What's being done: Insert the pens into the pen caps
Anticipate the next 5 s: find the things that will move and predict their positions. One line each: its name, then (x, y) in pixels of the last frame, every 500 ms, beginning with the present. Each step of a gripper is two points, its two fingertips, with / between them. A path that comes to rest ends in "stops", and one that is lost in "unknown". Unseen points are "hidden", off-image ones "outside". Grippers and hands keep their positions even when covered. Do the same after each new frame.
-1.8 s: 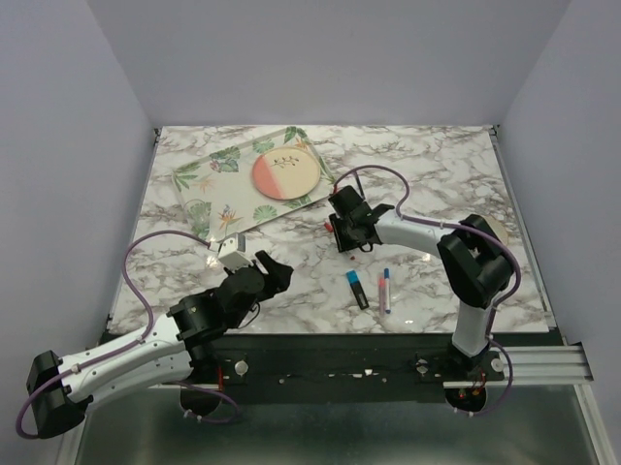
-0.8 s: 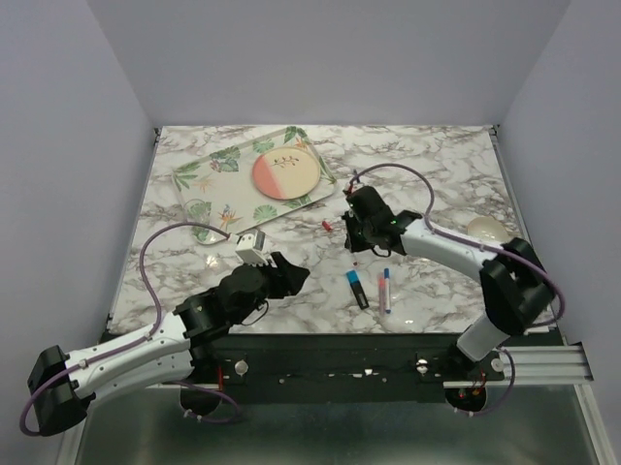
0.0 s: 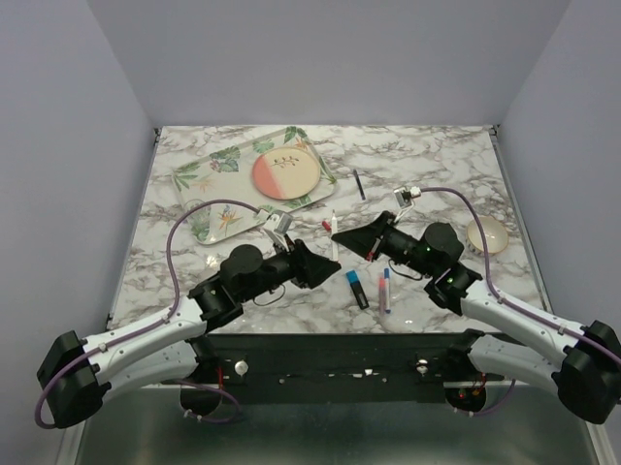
white marker pen: (335, 235) (334, 241) (329, 241) (291, 230) (264, 226) (249, 224) (251, 224) (271, 235) (303, 248) (315, 246) (318, 245)
red pen cap: (327, 226) (327, 226) (327, 226) (327, 226) hidden hidden hidden (327, 226) (345, 187) (338, 195) (329, 202)
robot's left gripper: (330, 259)/(340, 264) (337, 253)/(345, 257) (344, 251)/(344, 251) (296, 234)/(296, 234) (262, 229)/(262, 229) (260, 229)/(260, 229) (260, 229)/(260, 229) (272, 235)/(272, 235) (310, 258)/(310, 258) (325, 256)/(325, 256) (327, 256)/(327, 256)
robot's right gripper: (334, 235)/(334, 235) (334, 241)/(334, 241) (334, 240)/(334, 240) (326, 211)/(343, 205) (316, 219)/(332, 213) (321, 228)/(332, 223) (323, 226)/(329, 224) (329, 228)/(329, 228) (346, 197)/(346, 197) (337, 196)/(337, 196) (330, 199)/(330, 199)

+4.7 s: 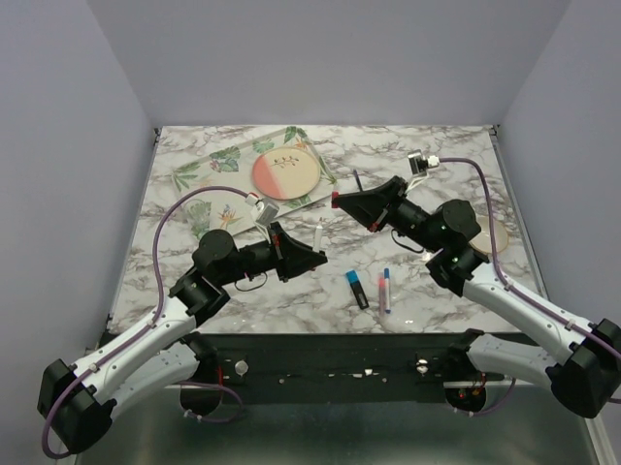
red pen cap: (335, 200) (326, 204) (321, 209) (319, 215) (320, 216) (323, 212) hidden (330, 228) hidden hidden hidden
robot's right gripper: (335, 197)/(335, 197) (326, 201)/(326, 201) (321, 206)/(321, 206) (318, 215)/(318, 215) (320, 215)/(320, 215) (312, 233)/(317, 223) (318, 210)/(329, 193) (311, 204)/(319, 194) (309, 215)/(315, 207) (310, 216)/(311, 216) (310, 227)/(310, 226)

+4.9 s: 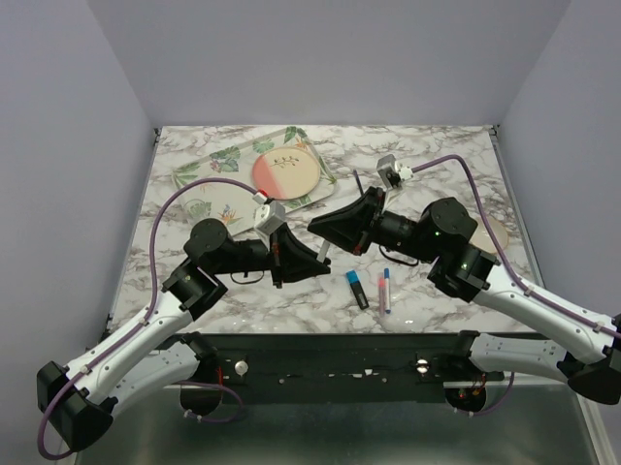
white marker pen: (322, 254) (327, 255) (327, 250) (325, 242) (326, 238) (307, 218) (309, 241) (327, 275) (342, 287) stops
red pen cap: hidden hidden hidden hidden hidden (302, 188) (310, 221) (324, 257) (335, 269) stops
robot's left gripper: (330, 264)/(330, 264) (334, 264)/(334, 264) (335, 260)/(335, 260) (332, 249)/(332, 249) (332, 244)/(332, 244) (314, 217)/(314, 217) (316, 261)/(316, 261) (332, 291)/(333, 291) (334, 291)/(344, 286) (297, 256)/(324, 254) (265, 236)/(298, 240)
robot's right gripper: (309, 226)/(309, 224) (315, 227)/(315, 226) (319, 223)/(320, 222) (315, 213)/(315, 212) (323, 205)/(324, 205) (343, 230)/(361, 221) (358, 239)/(382, 237) (364, 241)/(390, 244) (366, 232)/(397, 234) (356, 199)/(382, 198) (350, 183)/(366, 181)

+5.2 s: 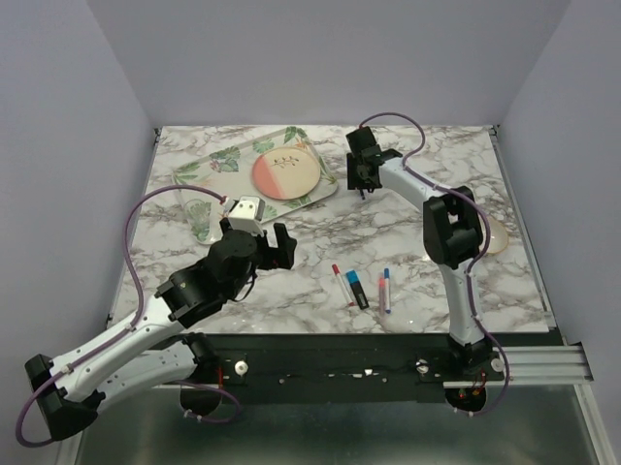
thin dark purple pen: (359, 185) (359, 186) (359, 188) (363, 212) (349, 236) (345, 240) (346, 242) (352, 238) (362, 233) (369, 235) (368, 237)
robot's left gripper: (261, 236)/(294, 240) (258, 234)/(292, 239) (254, 233)/(287, 236) (284, 238)/(313, 239) (318, 227)/(337, 230) (336, 227)/(347, 230) (351, 232)/(351, 232) (347, 232)/(359, 236) (291, 233)/(310, 216) (226, 269)/(227, 248) (217, 282)/(216, 267)
robot's right gripper: (354, 188)/(369, 187) (357, 194)/(365, 194) (362, 201)/(362, 201) (371, 230)/(371, 230) (354, 251)/(354, 251) (349, 256)/(349, 256) (343, 259)/(347, 255) (344, 256)/(344, 256) (354, 248)/(354, 248) (361, 250)/(361, 250) (359, 252)/(359, 252)

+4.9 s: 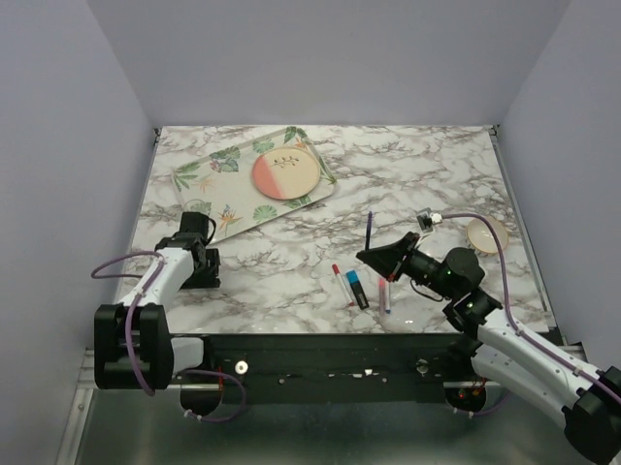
thin dark purple pen: (368, 236) (367, 237) (366, 237) (365, 235) (343, 244) (318, 254) (309, 250) (307, 250) (307, 251) (308, 250) (312, 248)
clear pen cap: hidden hidden hidden hidden hidden (291, 204) (295, 206) (297, 210) (298, 211) (299, 212) (303, 214)
robot's left gripper: (217, 281)/(217, 265) (219, 273)/(220, 260) (221, 271)/(221, 267) (229, 264)/(229, 264) (260, 221)/(260, 221) (294, 205)/(294, 205) (296, 206)/(296, 206) (296, 208)/(296, 208) (297, 210)/(297, 210) (298, 210)/(298, 210) (302, 214)/(302, 214)
robot's right gripper: (360, 252)/(360, 252) (359, 252)/(359, 252) (359, 252)/(359, 252) (357, 252)/(357, 252) (339, 262)/(339, 262) (313, 273)/(313, 273) (306, 271)/(306, 271) (304, 270)/(304, 270) (304, 271)/(304, 271) (304, 269)/(304, 269) (305, 266)/(305, 266)

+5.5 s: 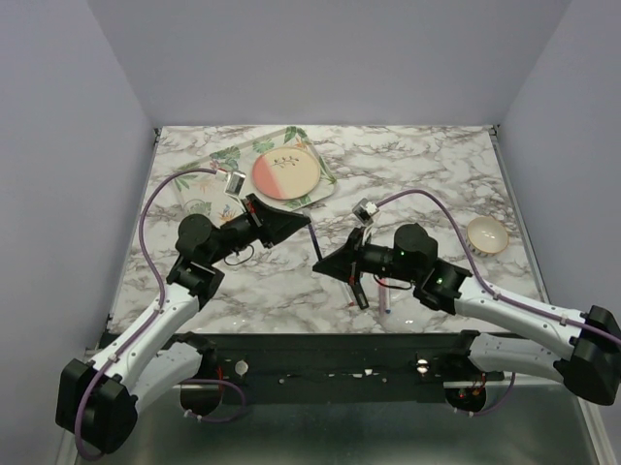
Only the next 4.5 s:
thin dark purple pen: (316, 246) (323, 230) (328, 234) (326, 235) (324, 239) (325, 232) (331, 231) (338, 233) (326, 241) (318, 269)
clear pen cap: (308, 217) (320, 200) (325, 204) (323, 206) (321, 210) (318, 205) hidden hidden hidden hidden
robot's left gripper: (309, 218)/(309, 218) (316, 224)/(321, 230) (316, 196)/(324, 209) (326, 190)/(331, 197) (328, 208)/(328, 208) (327, 201)/(327, 201) (334, 201)/(334, 201) (339, 201)/(339, 201) (335, 202)/(335, 202) (314, 253)/(314, 253)
robot's right gripper: (316, 262)/(316, 262) (319, 249)/(319, 249) (322, 252)/(322, 252) (322, 255)/(322, 255) (323, 259)/(323, 259) (325, 248)/(325, 248) (340, 244)/(340, 244) (337, 250)/(337, 250) (349, 258)/(358, 238) (365, 263)/(378, 247)

